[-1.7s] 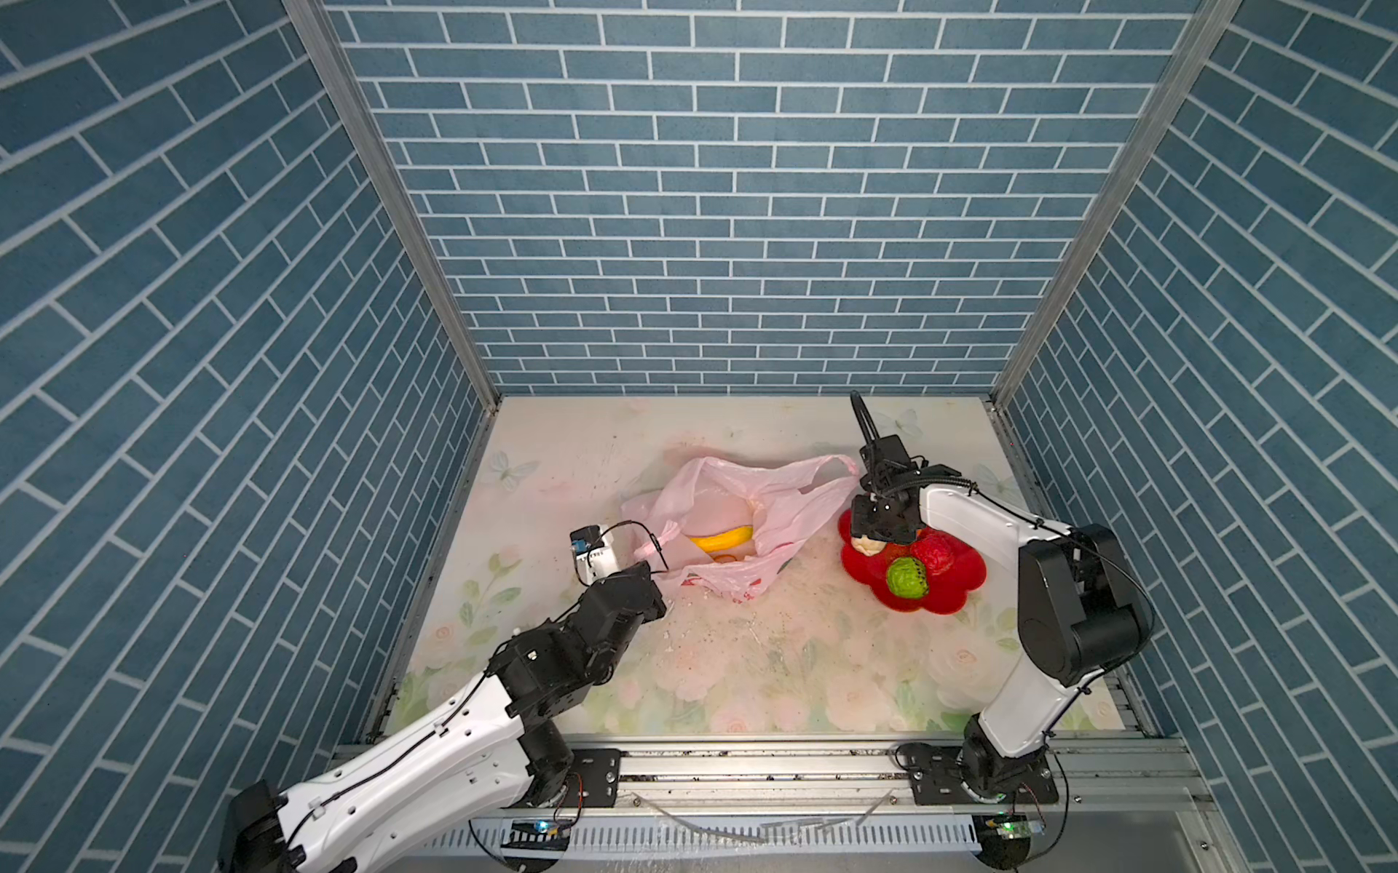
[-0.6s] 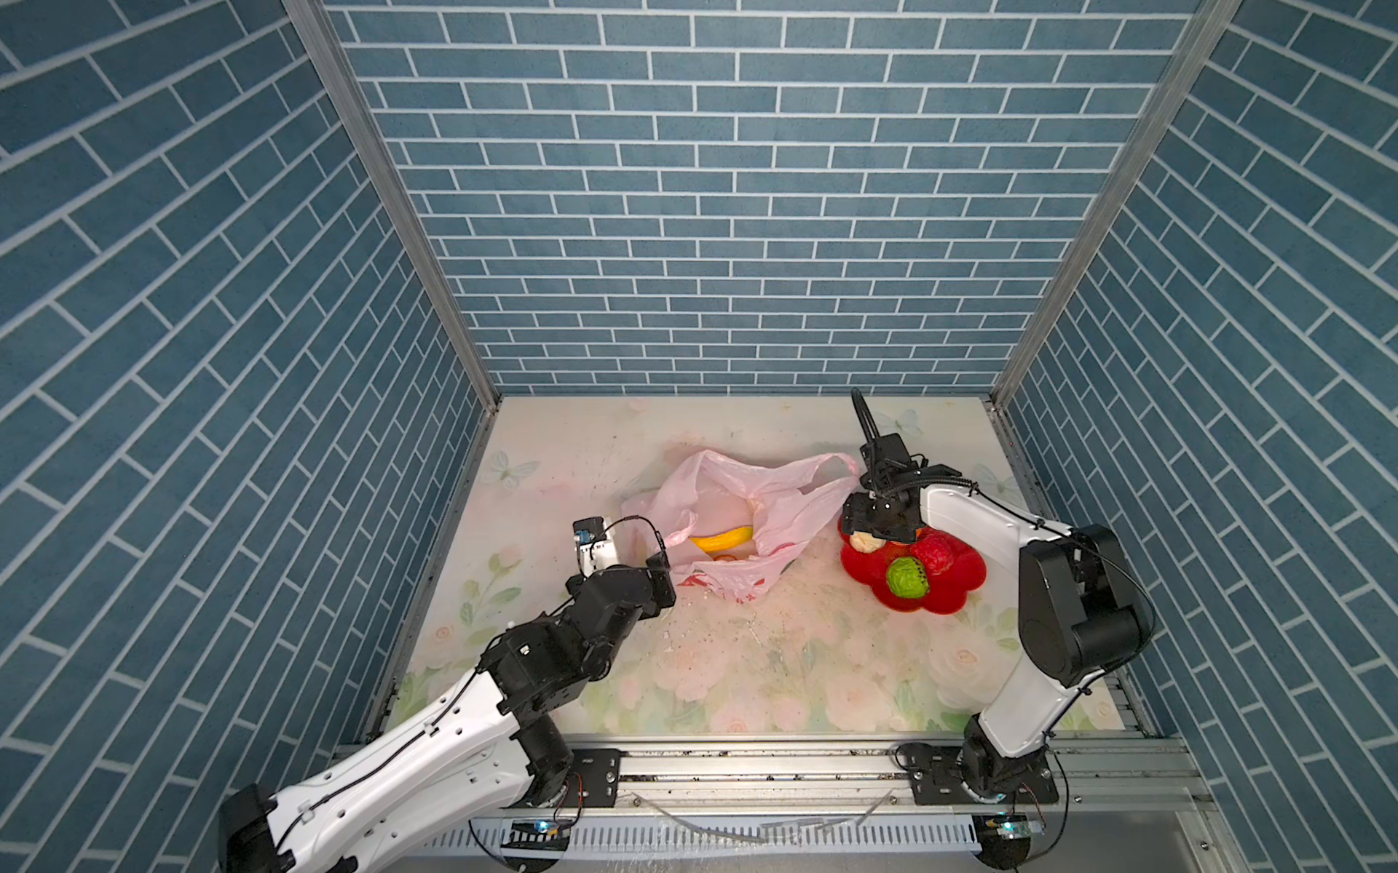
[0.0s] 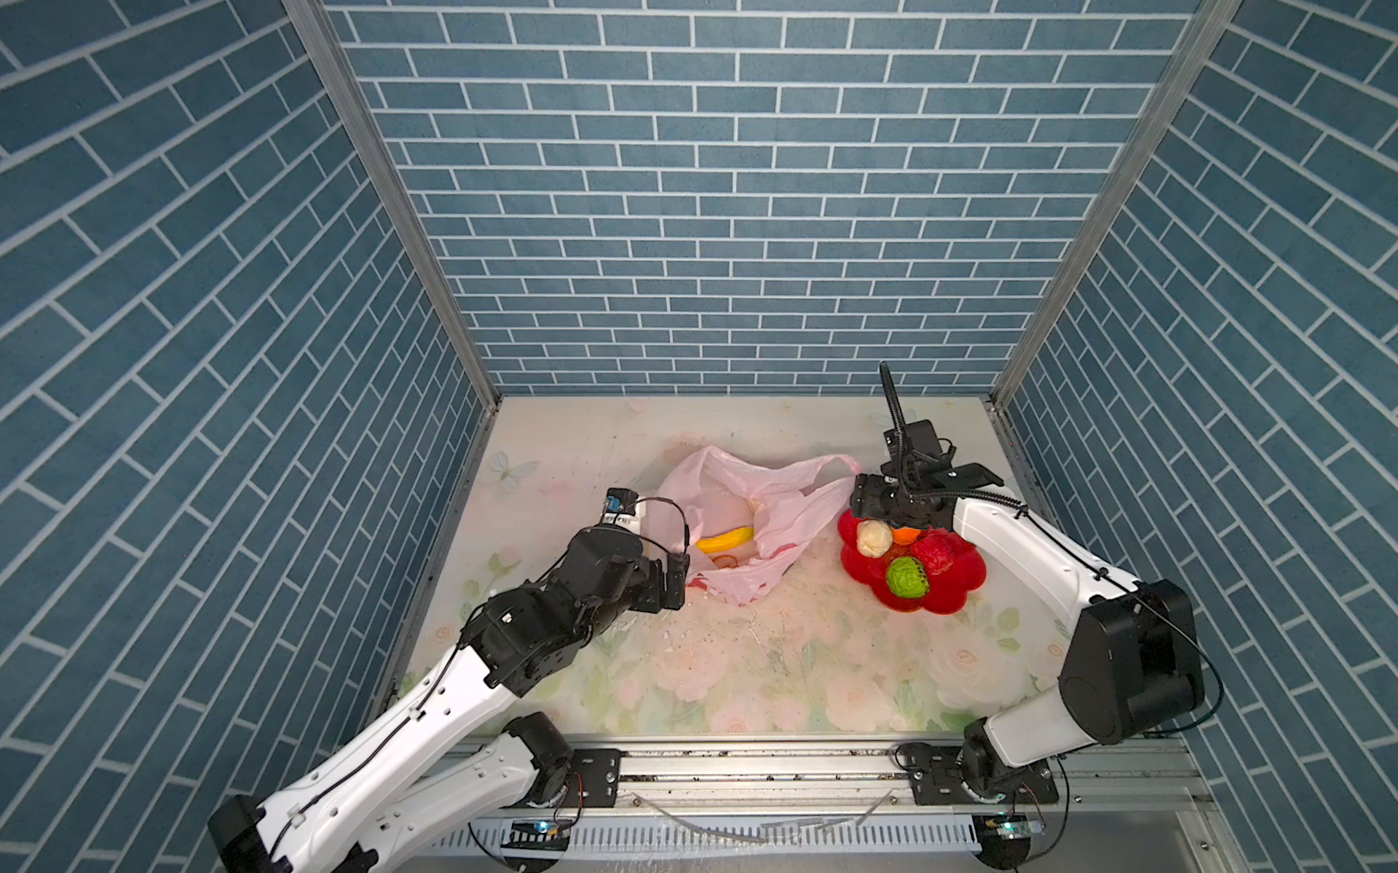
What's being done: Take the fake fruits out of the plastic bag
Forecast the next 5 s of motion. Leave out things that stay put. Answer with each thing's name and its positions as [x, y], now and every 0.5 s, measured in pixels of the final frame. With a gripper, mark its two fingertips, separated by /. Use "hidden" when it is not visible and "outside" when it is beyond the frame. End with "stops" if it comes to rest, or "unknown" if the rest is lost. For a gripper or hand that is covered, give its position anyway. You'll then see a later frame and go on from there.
pink plastic bag: [749, 519] [740, 528] [734, 535] [734, 541] [734, 547] [734, 549] [734, 547] [734, 546] [736, 542] stops
robot's left gripper: [628, 552]/[687, 559] [649, 532]/[708, 550] [653, 537]/[681, 549] [652, 551]/[657, 552] [654, 561]/[658, 560] [657, 572]/[660, 572] [663, 570]/[666, 570] [666, 569]/[670, 569] [666, 569]/[670, 569] [665, 571]/[668, 571] [661, 580]/[664, 580]
robot's right gripper: [853, 501]/[894, 508] [859, 489]/[900, 497] [861, 492]/[902, 498] [762, 533]/[793, 532] [702, 531]/[723, 531] [710, 527]/[736, 526] [712, 510]/[742, 504] [718, 509]/[748, 499] [724, 511]/[755, 498] [736, 504]/[768, 488] [742, 497]/[777, 481]

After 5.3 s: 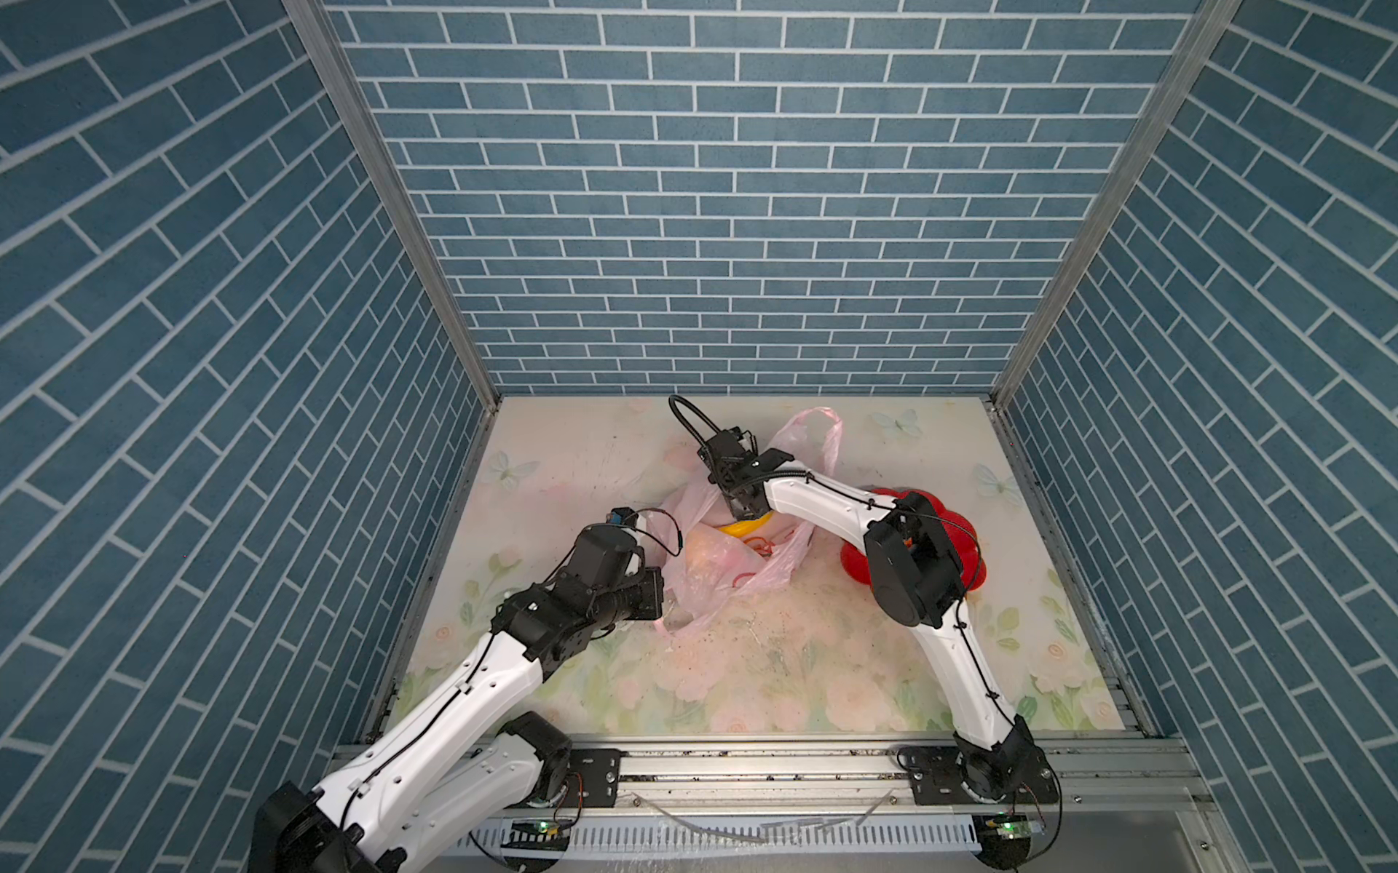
robot's left gripper: [659, 582]/[662, 582] [662, 581]/[664, 581] [660, 579]/[662, 579] [659, 579]/[661, 579] [659, 579]/[662, 579] [661, 588]/[664, 587] [673, 591]/[675, 591] [691, 605]/[691, 605] [706, 609]/[706, 609] stops
robot's right gripper: [744, 494]/[778, 480] [736, 496]/[753, 490] [745, 497]/[759, 493] [756, 493]/[770, 489] [764, 484]/[786, 478] [751, 480]/[784, 473] [736, 465]/[770, 461] [729, 465]/[765, 464] [717, 462]/[752, 467] [709, 455]/[743, 464] [711, 449]/[736, 458]

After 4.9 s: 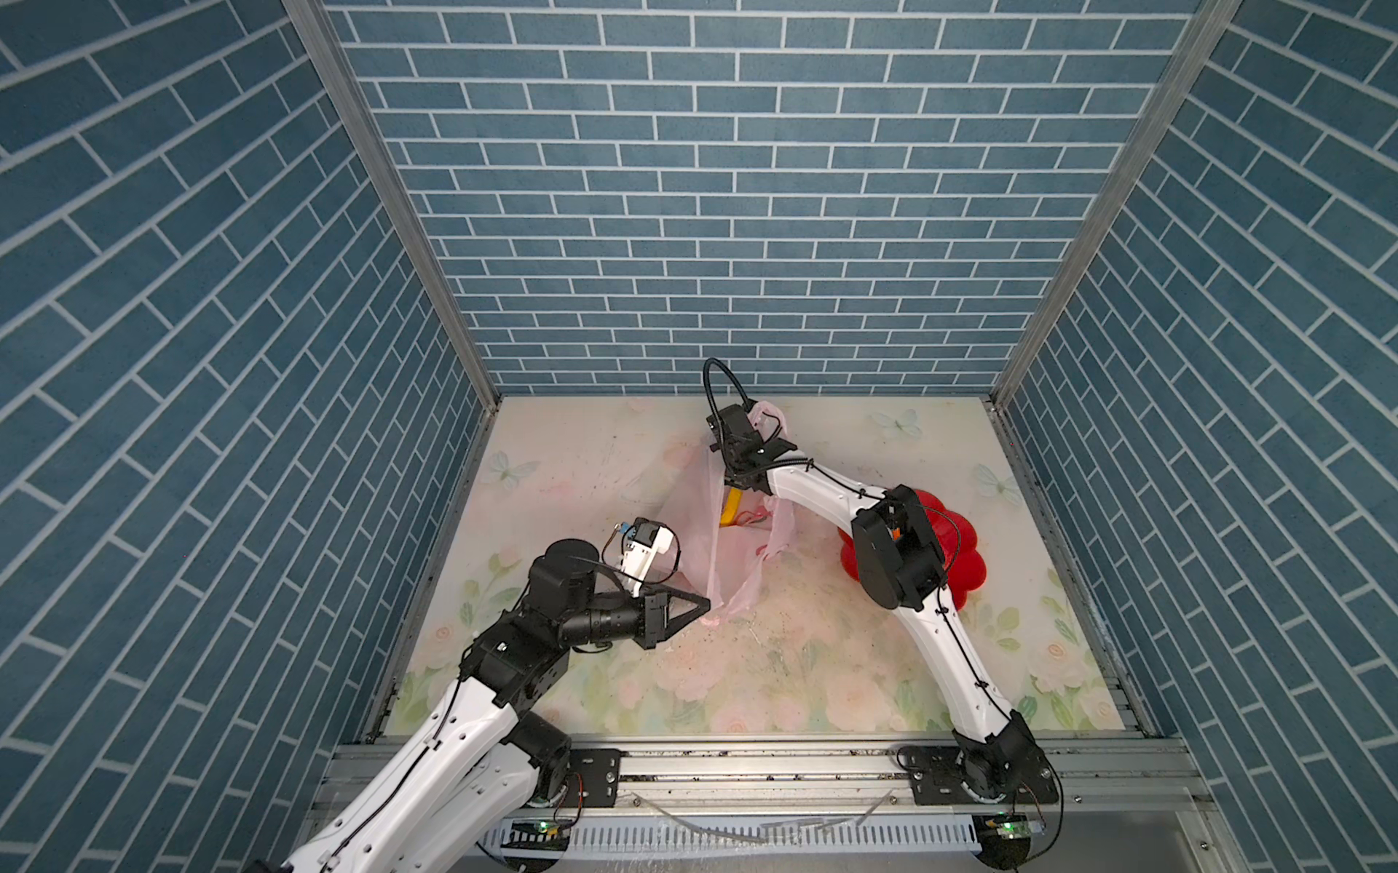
robot's right gripper: [710, 450]/[738, 459] [725, 450]/[741, 456] [737, 458]/[757, 466] [731, 449]/[760, 462] [733, 451]/[761, 465] [729, 443]/[758, 458] [714, 445]/[746, 460] [718, 447]/[742, 459] [723, 443]/[744, 455] [730, 445]/[750, 457] [735, 455]/[755, 466]

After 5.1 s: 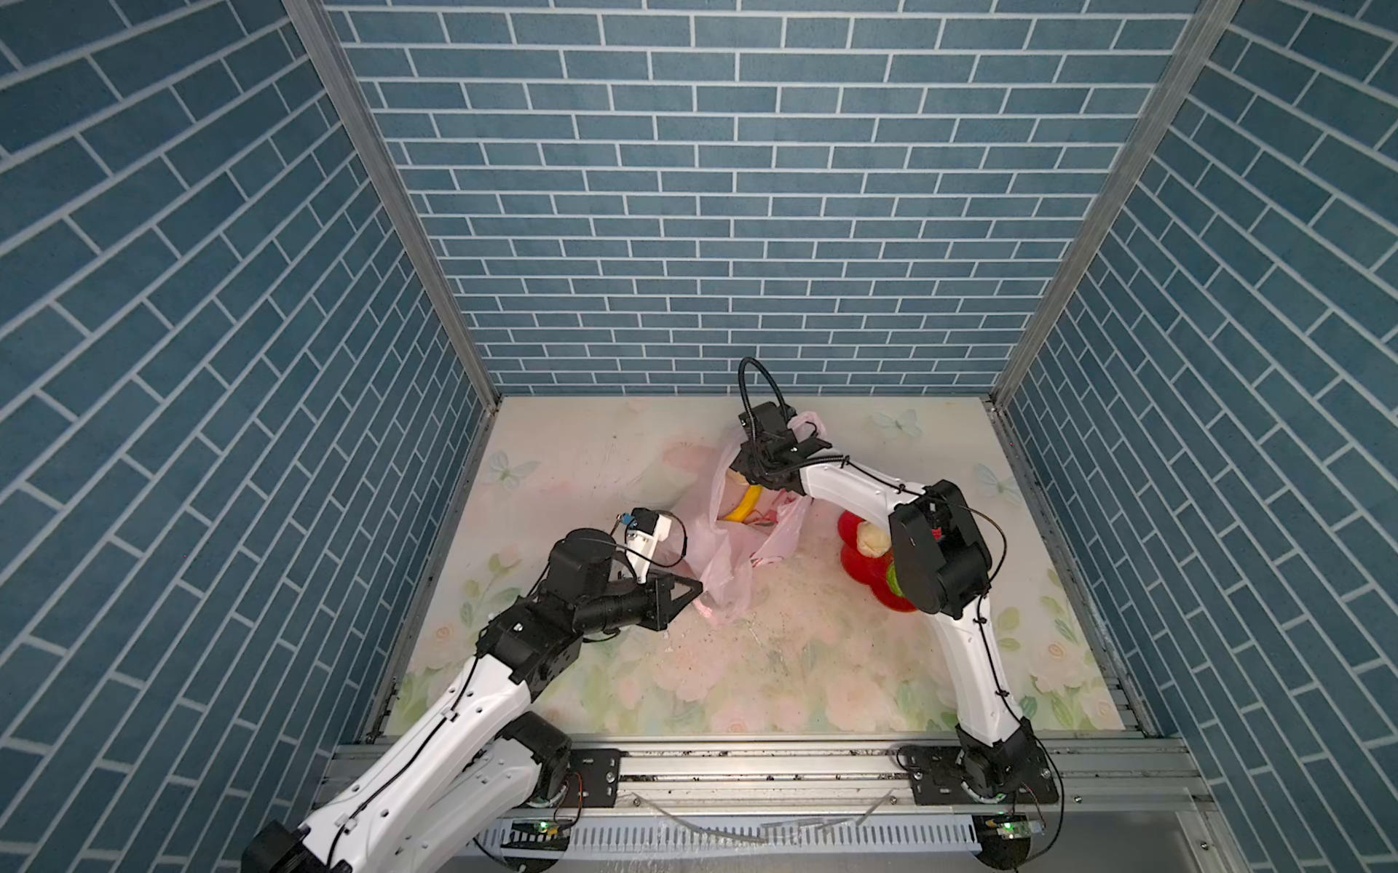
pink plastic bag: [749, 517] [756, 522] [756, 526] [751, 526] [742, 528] [727, 521] [724, 516] [727, 513] [710, 517] [710, 519] [718, 506]
yellow banana: [743, 504] [741, 509] [747, 515] [762, 522] [764, 524] [760, 519] [759, 529] [750, 551] [723, 564] [717, 565] [710, 568]
pale yellow lumpy fruit: [741, 480] [736, 485] [743, 491] [744, 498] [732, 500] [706, 479] [713, 461] [722, 439] [670, 442] [685, 441] [795, 392]
robot's left gripper: [702, 587]/[702, 587] [689, 562]/[689, 562] [684, 551]/[684, 551] [677, 545]/[677, 545] [657, 543]/[657, 543] [633, 537]/[633, 537] [620, 537]/[620, 537] [612, 537]/[612, 537] [590, 530]/[590, 530] stops
robot's right gripper: [734, 456]/[754, 467] [727, 470]/[748, 478] [739, 481]/[760, 489] [742, 488]/[765, 494] [727, 493]/[747, 496] [708, 473]/[726, 476] [728, 445]/[743, 448] [732, 429]/[745, 434] [674, 435]/[685, 440] [686, 441]/[697, 447] [796, 373]/[807, 381]

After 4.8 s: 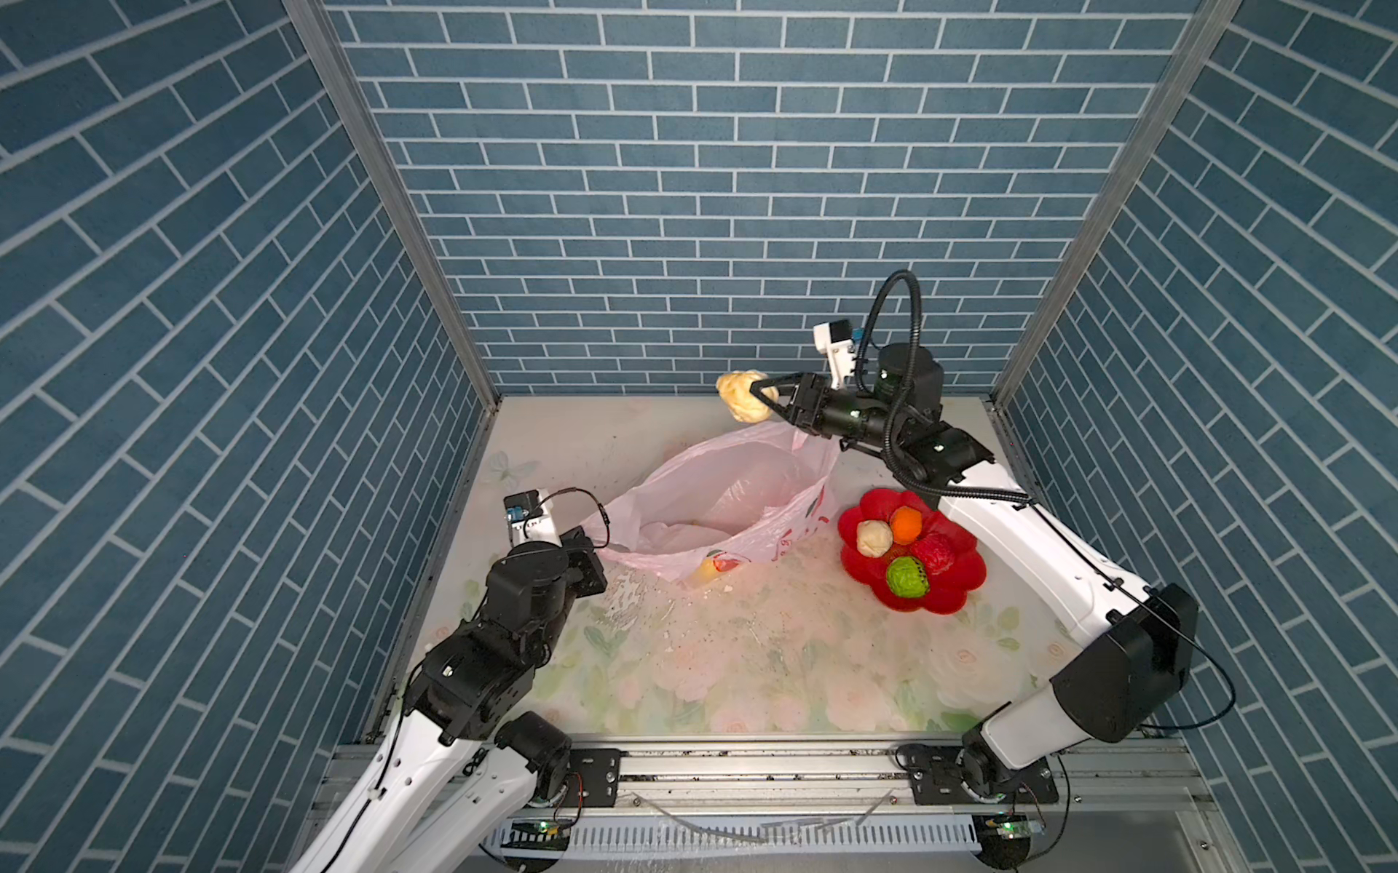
pink plastic bag: [721, 506] [714, 506] [706, 511] [721, 515] [723, 540] [720, 558] [719, 561] [719, 561] [719, 554] [734, 542] [723, 518]
yellow banana: [712, 567] [706, 570] [697, 574] [720, 558] [737, 548] [743, 546] [743, 546] [743, 546] [741, 546] [741, 549] [706, 519]
pale yellow lumpy fruit: [745, 395] [869, 386] [920, 465] [935, 513] [947, 534] [950, 537] [950, 539] [943, 530] stops
robot's left gripper: [583, 530]/[583, 530] [570, 537]/[570, 537] [561, 538]/[561, 538] [590, 539]/[593, 539] [599, 538]/[605, 537] [606, 531]/[625, 530] [644, 538]/[679, 545] [665, 551]/[704, 562] [692, 538]/[693, 538] [688, 471]/[688, 471] [678, 422]/[678, 422]
robot's right gripper: [751, 389]/[762, 396] [873, 379]/[886, 390] [921, 456]/[941, 468] [933, 518]/[957, 530] [944, 525]/[969, 536] [945, 526]/[969, 536] [942, 527]/[971, 538] [945, 523]/[981, 536] [939, 513]/[973, 524] [902, 508]/[929, 513] [873, 490]/[896, 491]

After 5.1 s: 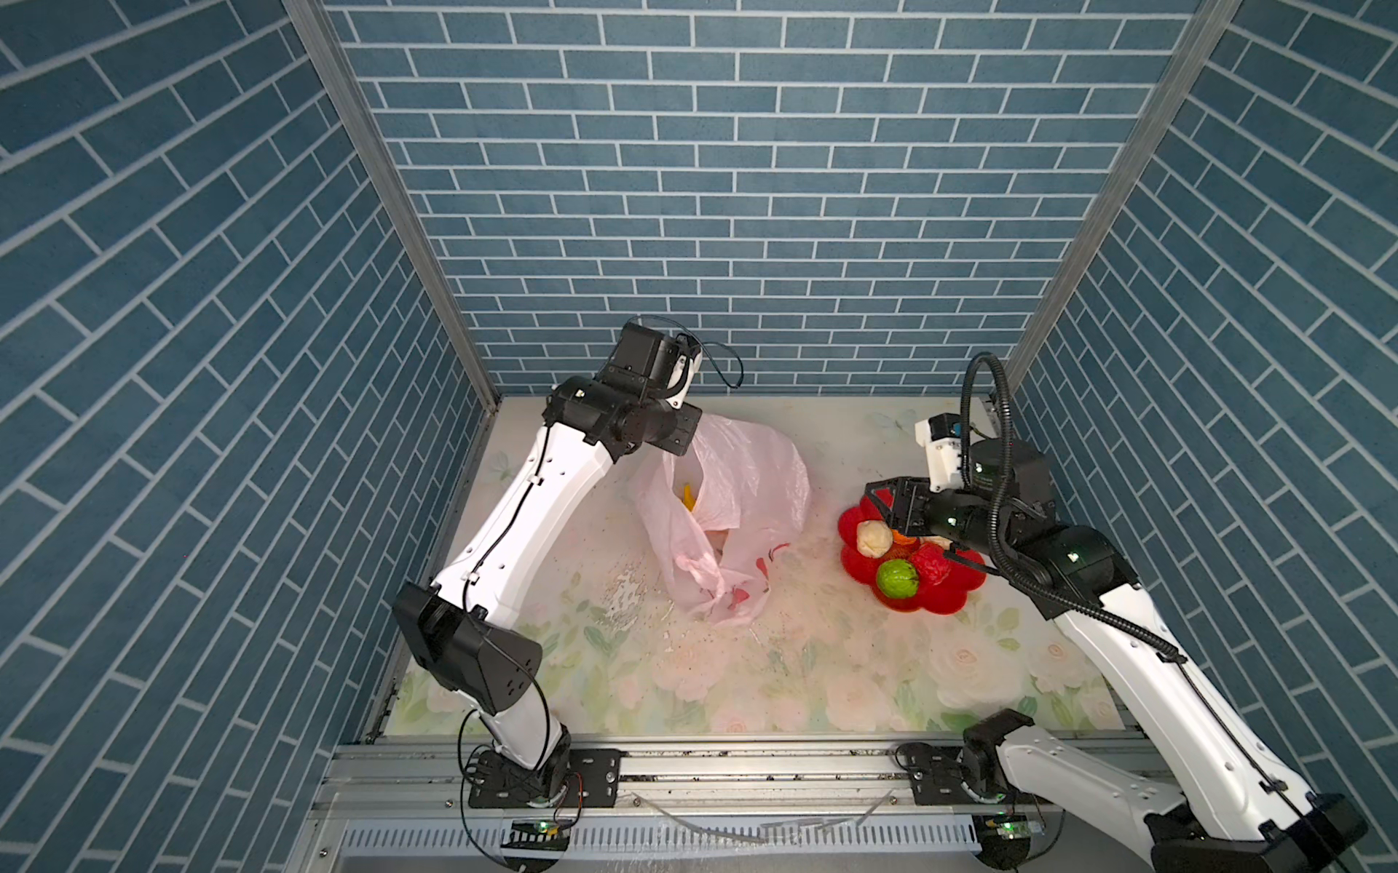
pink plastic bag: [719, 513] [703, 541] [699, 550] [704, 560] [708, 569] [709, 577] [716, 581] [721, 583] [721, 583] [701, 528] [706, 504]
yellow banana: [697, 511] [697, 509] [699, 513] [702, 525] [703, 537] hidden hidden [706, 547] [706, 541] [697, 517] [721, 504]
robot's left gripper: [677, 421]/[677, 421] [674, 488]/[674, 488] [677, 499]/[677, 499] [683, 468]/[683, 468] [637, 536]/[679, 541] [619, 588]/[679, 592] [611, 594]/[641, 592] [635, 565]/[640, 564] [636, 557]/[641, 557] [629, 462]/[634, 462] [637, 429]/[641, 428]
robot's right gripper: [867, 488]/[889, 488] [829, 498]/[848, 495] [740, 567]/[753, 557] [708, 556]/[713, 552] [713, 556]/[718, 553] [729, 558]/[737, 551] [735, 555]/[750, 543] [734, 559]/[772, 513] [730, 531]/[753, 499] [726, 439]/[726, 439] [746, 425]/[746, 425]

